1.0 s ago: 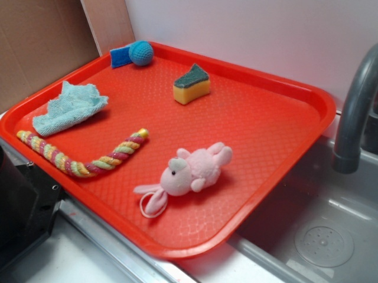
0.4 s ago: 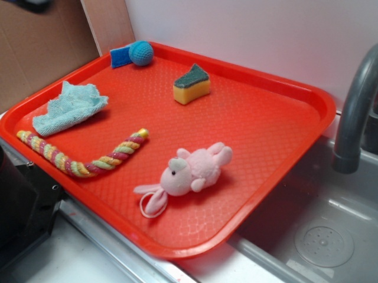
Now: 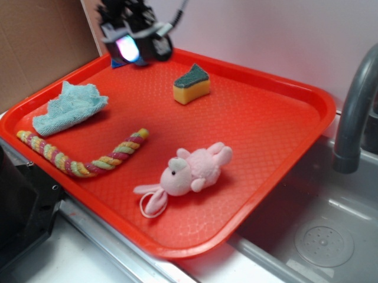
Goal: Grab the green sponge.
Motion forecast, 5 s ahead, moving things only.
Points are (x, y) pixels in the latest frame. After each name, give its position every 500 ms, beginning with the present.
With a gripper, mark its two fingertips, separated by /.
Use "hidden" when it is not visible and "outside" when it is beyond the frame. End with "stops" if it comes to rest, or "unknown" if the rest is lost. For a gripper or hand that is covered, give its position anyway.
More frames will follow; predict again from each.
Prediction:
robot's right gripper: (137, 66)/(165, 64) (175, 66)/(204, 70) (180, 89)/(208, 98) (156, 106)/(172, 113) (132, 20)/(143, 23) (114, 9)/(143, 15) (147, 30)/(183, 36) (168, 68)/(202, 77) (169, 104)/(200, 116) (166, 107)/(198, 120) (165, 94)/(198, 107)

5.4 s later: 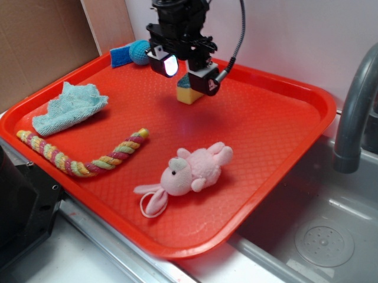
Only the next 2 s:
green and yellow sponge: (194, 85) (188, 83) (159, 75) (129, 67) (112, 62)
robot's right gripper: (174, 77)/(207, 90) (187, 80)/(219, 93) (187, 83)/(211, 91) (139, 73)/(165, 78) (102, 54)/(129, 57)

